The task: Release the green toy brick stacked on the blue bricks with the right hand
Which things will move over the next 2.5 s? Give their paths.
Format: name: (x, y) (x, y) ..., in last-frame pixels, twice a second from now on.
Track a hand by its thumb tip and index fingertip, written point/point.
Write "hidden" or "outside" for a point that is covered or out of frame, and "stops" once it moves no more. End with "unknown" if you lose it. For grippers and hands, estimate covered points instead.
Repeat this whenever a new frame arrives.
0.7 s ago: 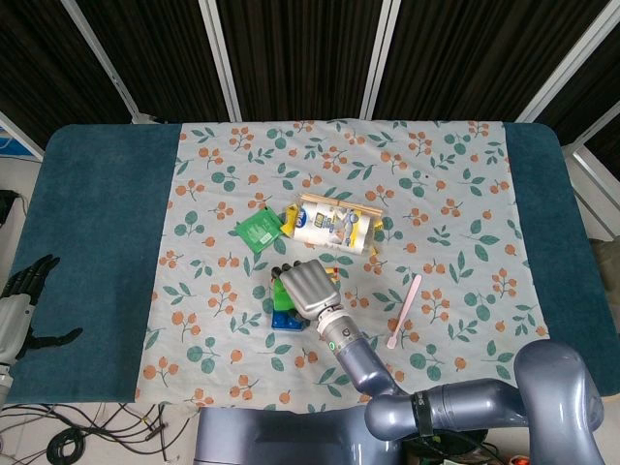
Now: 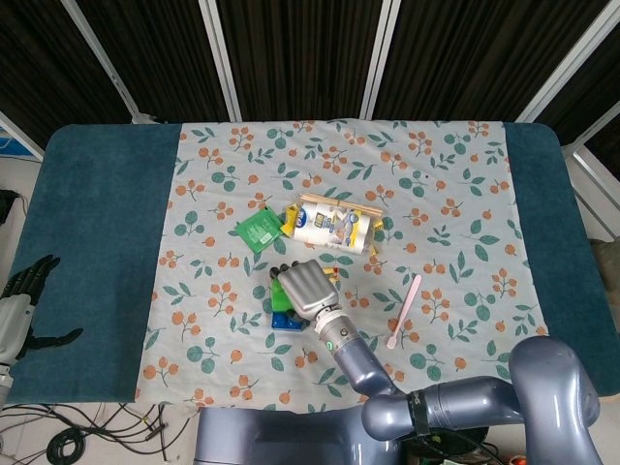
right robot hand: (289, 313)/(272, 279) (285, 313)/(270, 279) (284, 314)/(269, 280) (287, 317)/(270, 282) (291, 319)/(272, 277) (305, 323)/(277, 254)

